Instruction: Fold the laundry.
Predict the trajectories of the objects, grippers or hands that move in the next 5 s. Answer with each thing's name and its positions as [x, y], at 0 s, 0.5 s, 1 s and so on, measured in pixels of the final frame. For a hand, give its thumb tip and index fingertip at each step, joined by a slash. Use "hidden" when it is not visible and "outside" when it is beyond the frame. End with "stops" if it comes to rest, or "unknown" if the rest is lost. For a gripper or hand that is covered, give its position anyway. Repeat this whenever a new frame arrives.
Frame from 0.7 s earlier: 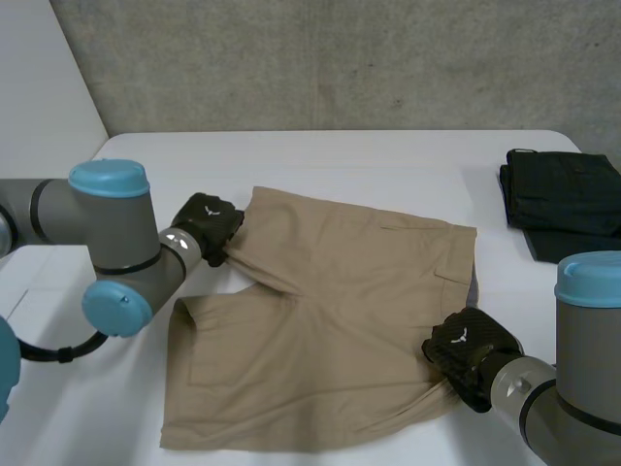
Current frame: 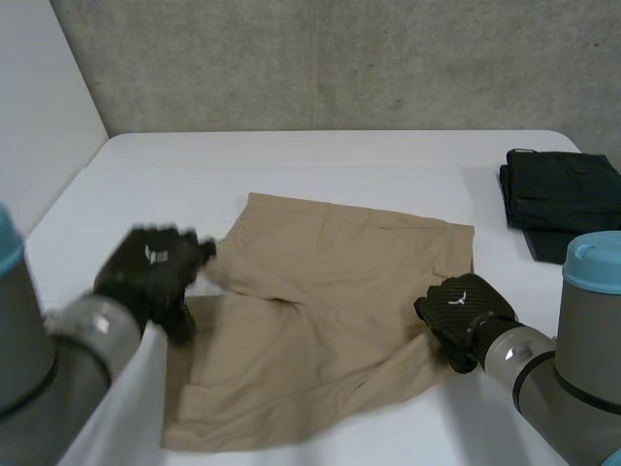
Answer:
khaki shorts: [316, 319] [334, 284] [352, 249] [351, 248] [351, 248] [408, 267] [334, 271] [338, 275] [342, 280] [338, 278] [333, 276]
left black robot hand: [184, 340]/[212, 249] [219, 265]/[237, 202] [253, 189]/[263, 155] [251, 195]/[268, 116] [236, 269]/[249, 182] [228, 266]/[244, 177] [233, 225]/[244, 129] [261, 246]/[282, 155] [289, 266]/[320, 182] [292, 259]/[328, 168] [295, 252]/[336, 154]
right black robot hand: [454, 363]/[420, 311] [455, 299]/[428, 250] [456, 234]/[437, 189] [453, 209]/[446, 137] [459, 303]/[445, 255] [549, 250]/[531, 208] [328, 316]/[262, 254] [367, 288]/[321, 218] [406, 260]/[379, 182] [389, 282]/[364, 215] [373, 303]/[348, 249]

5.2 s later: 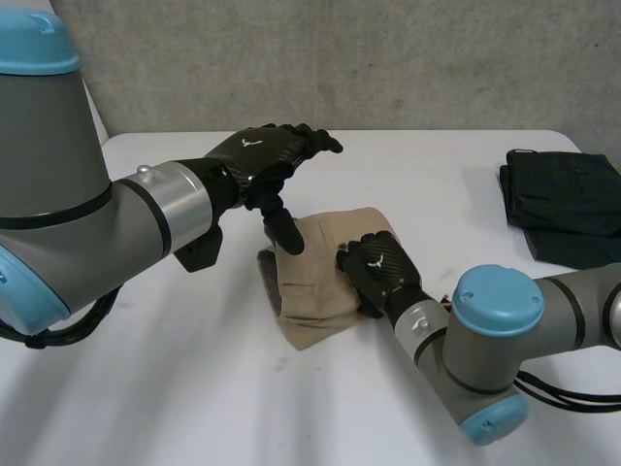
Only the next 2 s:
khaki shorts: [332, 275] [389, 253] [453, 225] [523, 195] [565, 177]
right black robot hand: [367, 312]/[342, 262] [438, 269]/[415, 225] outside outside outside

